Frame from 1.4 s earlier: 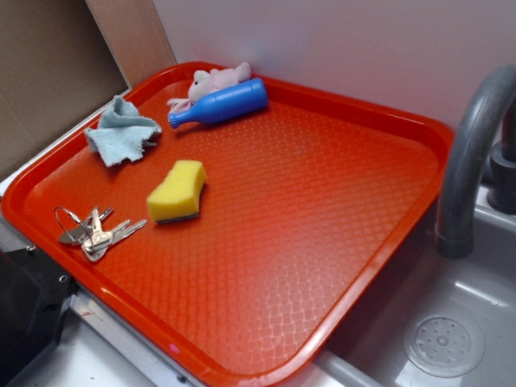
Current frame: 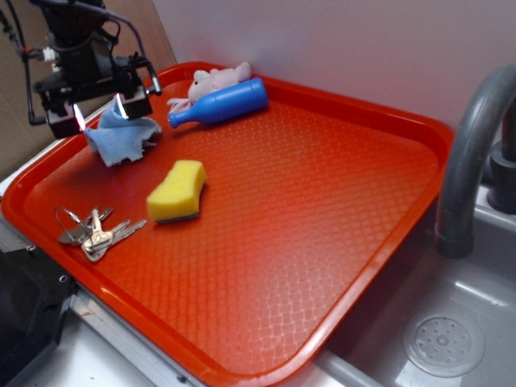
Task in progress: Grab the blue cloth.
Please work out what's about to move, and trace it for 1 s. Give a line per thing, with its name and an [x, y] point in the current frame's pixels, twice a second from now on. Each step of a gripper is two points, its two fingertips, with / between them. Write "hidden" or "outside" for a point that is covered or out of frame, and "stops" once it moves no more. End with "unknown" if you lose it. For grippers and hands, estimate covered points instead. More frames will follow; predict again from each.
black robot gripper: [83, 131]/[127, 119] [99, 129]/[138, 117] [112, 129]/[140, 119]

